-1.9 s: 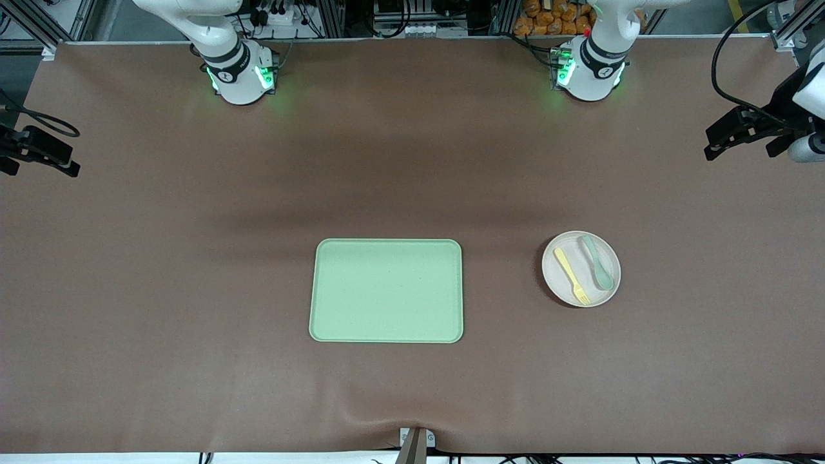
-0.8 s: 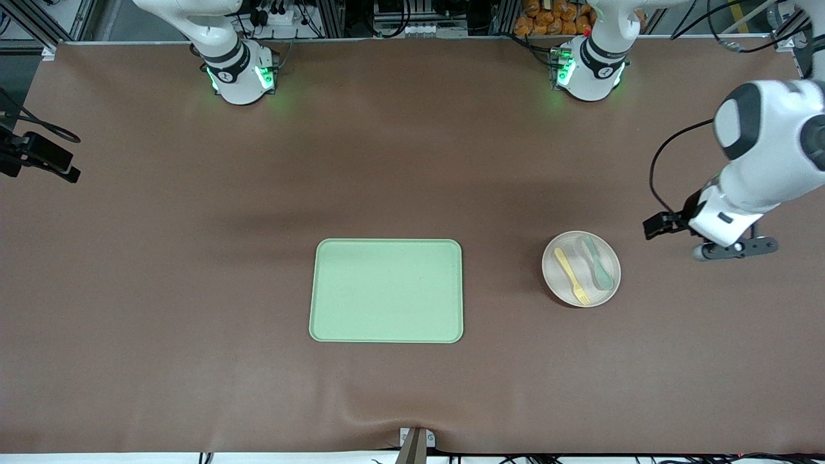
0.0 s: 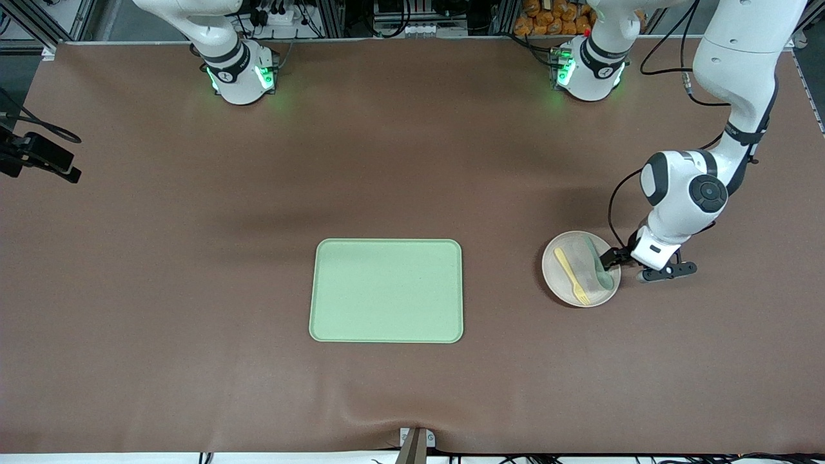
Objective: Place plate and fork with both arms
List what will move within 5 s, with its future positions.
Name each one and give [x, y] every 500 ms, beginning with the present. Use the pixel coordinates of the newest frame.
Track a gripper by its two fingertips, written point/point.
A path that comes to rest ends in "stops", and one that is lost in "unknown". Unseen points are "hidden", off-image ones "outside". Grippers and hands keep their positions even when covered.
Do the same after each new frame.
round beige plate: [581, 268] [581, 268] [581, 268] [567, 274] [548, 279] [502, 283] [455, 287] [421, 286] [416, 281] stops
yellow fork: [571, 276] [571, 276] [571, 276] [557, 281] [539, 285] [493, 290] [446, 294] [412, 292] [407, 286] stops
pale green spoon: [597, 263] [597, 263] [598, 263] [584, 268] [566, 274] [520, 278] [474, 282] [440, 282] [434, 278] stops
robot's left gripper: [607, 268]/[638, 263] [608, 265]/[637, 259] [609, 262]/[627, 259] [613, 264]/[616, 263] [582, 273]/[584, 273] [516, 274]/[517, 274] [464, 281]/[465, 281] [457, 283]/[459, 283] [447, 280]/[457, 280] [461, 289]/[496, 286] [579, 245]/[626, 238]
robot's right gripper: [21, 173]/[77, 178] [24, 173]/[79, 178] [27, 175]/[82, 179] [28, 175]/[83, 179] [28, 175]/[83, 180] [29, 175]/[84, 180] [32, 177]/[87, 181] [35, 177]/[89, 181] [66, 187]/[119, 188] [124, 213]/[172, 210] [196, 241]/[241, 233]

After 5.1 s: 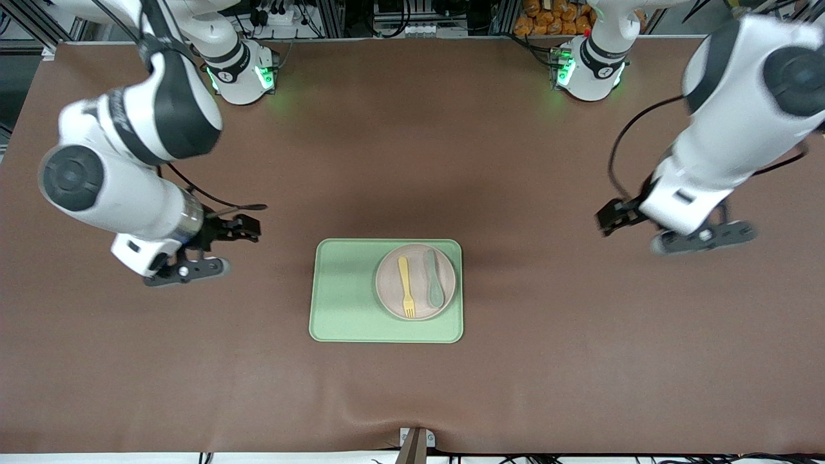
robot's left gripper: [606, 231]/[655, 225] [682, 185]/[738, 178] [680, 182]/[736, 175] [698, 179]/[756, 170] stops
robot's right gripper: [210, 246]/[254, 238] [247, 267]/[287, 257] [285, 290]/[320, 273] [358, 288]/[388, 265] [385, 290]/[414, 269] [390, 286]/[418, 265] [389, 285]/[417, 265] [389, 287]/[415, 269] [393, 284]/[414, 270] [403, 280]/[406, 278] [403, 280]/[406, 278]

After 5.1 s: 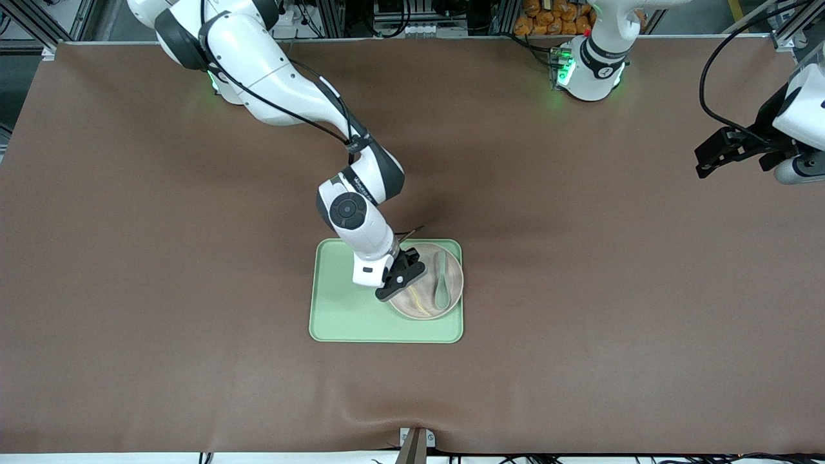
yellow fork: [410, 287] [372, 296] [334, 304] [330, 300] [330, 300] [335, 299] stops
robot's left gripper: [702, 174]/[759, 166] [704, 173]/[762, 165] [707, 173]/[765, 165] [708, 173]/[766, 165] [714, 173]/[772, 165] stops
robot's right gripper: [403, 281]/[406, 279] [372, 289]/[375, 287] [334, 289]/[338, 288] [329, 284]/[332, 284] [330, 286]/[334, 286] [329, 285]/[341, 285] [318, 284]/[350, 283] [311, 281]/[345, 281] [236, 275]/[274, 275] [139, 260]/[182, 256] [69, 194]/[120, 192]

